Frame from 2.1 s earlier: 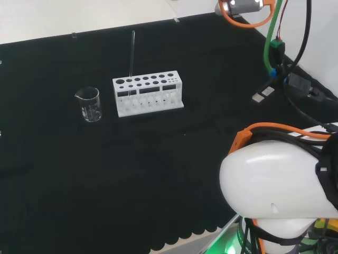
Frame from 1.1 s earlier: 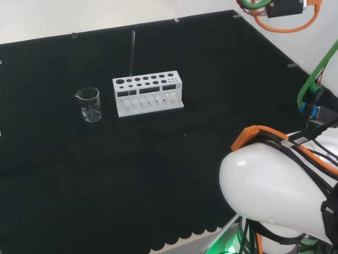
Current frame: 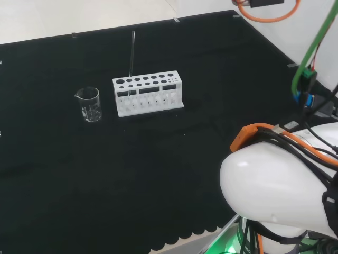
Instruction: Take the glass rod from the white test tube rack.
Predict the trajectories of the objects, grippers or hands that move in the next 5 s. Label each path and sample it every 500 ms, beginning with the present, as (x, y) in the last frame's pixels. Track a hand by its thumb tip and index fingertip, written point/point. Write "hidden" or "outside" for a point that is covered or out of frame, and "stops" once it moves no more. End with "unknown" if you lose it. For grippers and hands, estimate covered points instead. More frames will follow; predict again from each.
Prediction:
robot hand: outside outside outside outside outside outside outside outside (123, 5)/(130, 0) (123, 9)/(130, 1) (123, 15)/(130, 4)

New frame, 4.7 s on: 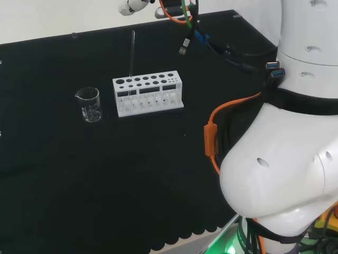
robot hand: (123, 11)/(130, 1) (123, 18)/(130, 5) (121, 22)/(129, 12) (120, 28)/(128, 17) (121, 37)/(128, 26) (121, 44)/(128, 34) (125, 47)/(129, 37) (129, 48)/(131, 40) (131, 47)/(132, 42) (132, 46)/(131, 42) (132, 45)/(130, 41)

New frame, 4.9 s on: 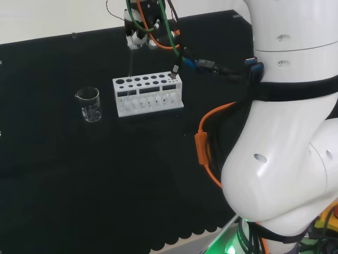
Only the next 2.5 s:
clear glass rod: (130, 66) (131, 59) (131, 52) (129, 44) (125, 33) (123, 31)
robot hand: (132, 46)/(130, 42) (132, 39)/(129, 36) (132, 32)/(129, 29) (131, 24)/(128, 21) (128, 13)/(125, 9) (125, 10)/(122, 6)

